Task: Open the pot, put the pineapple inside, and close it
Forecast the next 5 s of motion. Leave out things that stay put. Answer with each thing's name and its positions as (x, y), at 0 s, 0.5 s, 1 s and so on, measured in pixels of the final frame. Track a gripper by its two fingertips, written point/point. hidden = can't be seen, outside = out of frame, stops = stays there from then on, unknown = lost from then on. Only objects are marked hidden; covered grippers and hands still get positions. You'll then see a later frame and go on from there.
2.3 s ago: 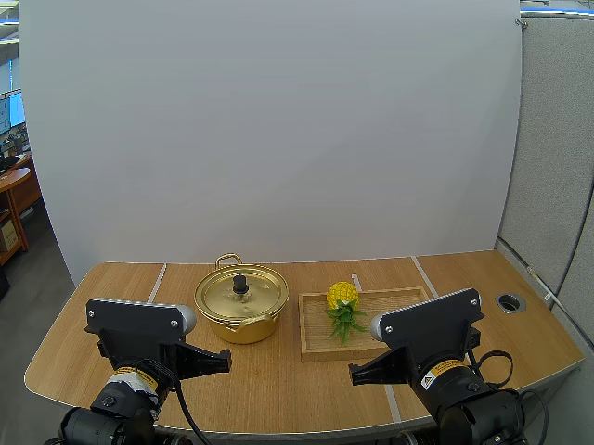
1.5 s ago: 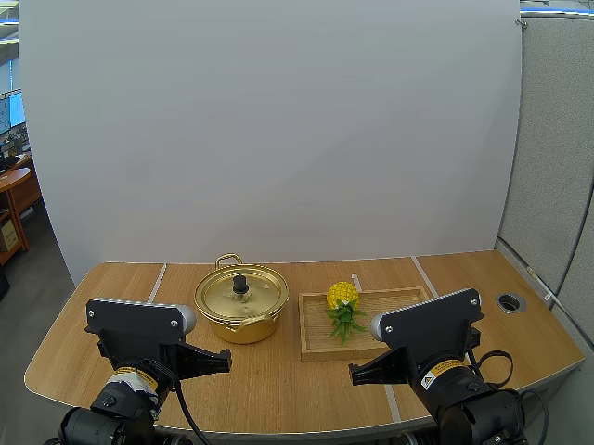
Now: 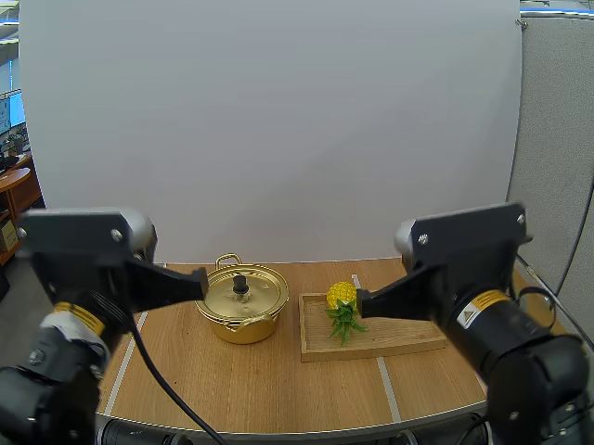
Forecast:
robot's left gripper: (153, 228)/(153, 228) (116, 219)/(116, 219) (117, 253)/(117, 253) (160, 245)/(160, 245) (188, 247)/(191, 248) (167, 241)/(217, 254) (175, 244)/(220, 266) (214, 255)/(248, 275) (223, 250)/(254, 265) (225, 257)/(254, 271) (226, 267)/(254, 281)
robot's right gripper: (411, 254)/(411, 254) (427, 256)/(427, 256) (423, 270)/(423, 270) (393, 278)/(393, 278) (378, 293)/(378, 293) (356, 284)/(398, 282) (351, 280)/(402, 278) stops

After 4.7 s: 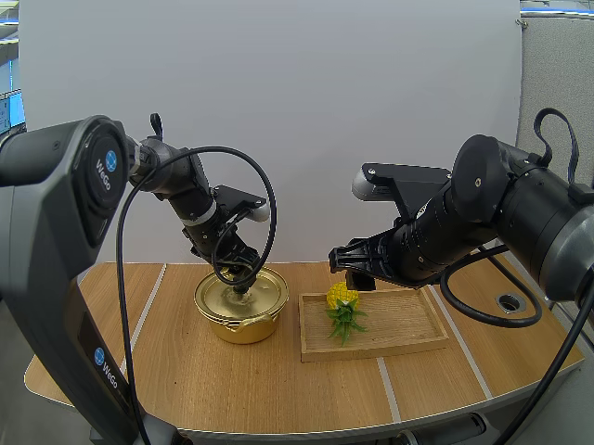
gold pot lid with black knob: (241, 293) (241, 293) (241, 293) (216, 230) (190, 167) (155, 45) (125, 7) (117, 0) stops
robot's left gripper: (225, 262)/(254, 276) (226, 268)/(254, 282) (237, 275)/(251, 281) (235, 261)/(245, 266) (196, 150)/(209, 160) outside outside stops
robot's right gripper: (351, 276)/(402, 274) (351, 276)/(402, 274) (351, 276)/(402, 274) (351, 276)/(402, 274) (349, 276)/(400, 274) (350, 249)/(400, 249) (344, 265)/(389, 265) (341, 267)/(381, 264) (334, 259)/(372, 256) (329, 275)/(366, 275) (318, 277)/(355, 277)

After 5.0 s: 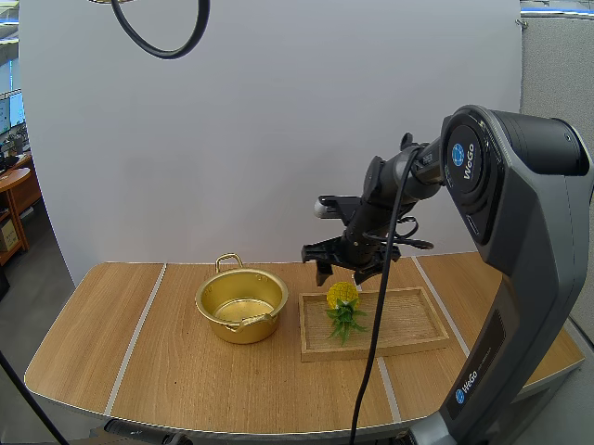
yellow toy pineapple: (344, 309) (344, 309) (344, 309) (344, 309) (347, 310) (321, 265) (251, 254) (241, 278) (241, 289) (241, 294) (240, 299)
robot's right gripper: (318, 277)/(355, 277) (323, 275)/(361, 275) (323, 289)/(360, 288) (323, 304)/(359, 303) (327, 305)/(359, 303) (293, 252)/(328, 247) (208, 238)/(243, 226) (210, 274)/(240, 259) (214, 288)/(242, 272) (221, 300)/(249, 284) (220, 301)/(250, 284)

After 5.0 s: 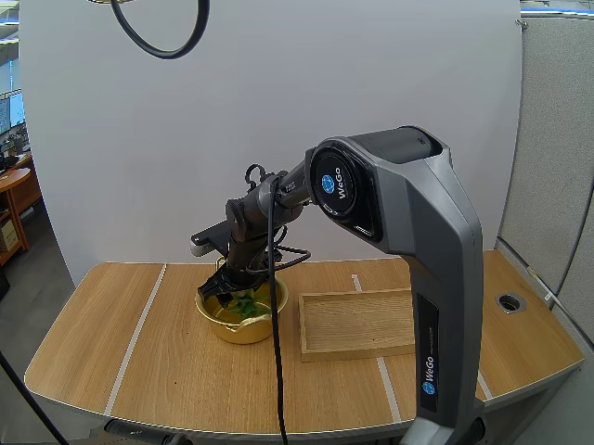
gold pot lid with black knob: (117, 0) (117, 0) (117, 0) (115, 0) (114, 0) (115, 0) (116, 0) (117, 0) (117, 0) (132, 37) (171, 129)
robot's left gripper: outside outside outside outside outside outside outside outside outside outside (159, 50)/(175, 58)
robot's right gripper: (220, 301)/(250, 284) (216, 278)/(249, 262) (223, 219)/(263, 203) (277, 193)/(328, 173) (331, 281)/(380, 250) (334, 317)/(377, 289) (358, 288)/(358, 288) (360, 290)/(360, 290) (362, 312)/(362, 312) (361, 304)/(361, 304) (360, 303)/(360, 303)

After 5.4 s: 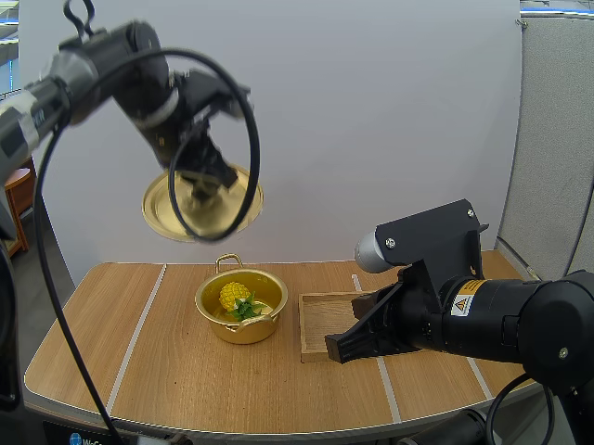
gold pot lid with black knob: (202, 203) (216, 236) (229, 269) (239, 287) (241, 290) stops
robot's left gripper: (206, 171)/(219, 180) (228, 226)/(239, 234) (234, 260)/(245, 266) (243, 265)/(252, 271) (243, 267)/(253, 273) (244, 273)/(254, 279) (237, 271)/(263, 286) (235, 215)/(264, 234) (221, 160)/(258, 192) (197, 123)/(250, 163) (193, 210)/(246, 250)

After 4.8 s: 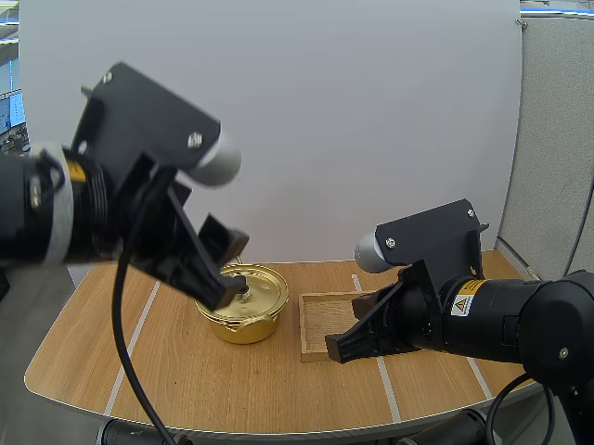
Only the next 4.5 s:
robot's left gripper: (192, 163)/(247, 205) (219, 274)/(223, 278) (210, 267)/(210, 267) (196, 237)/(196, 237) (172, 261)/(172, 261) (189, 314)/(189, 314) (189, 318)/(189, 318) stops
robot's right gripper: (360, 303)/(360, 303) (360, 303)/(360, 303) (367, 299)/(367, 299) (380, 291)/(380, 291) (391, 285)/(391, 285) (388, 323)/(388, 323) (388, 331)/(388, 331) stops

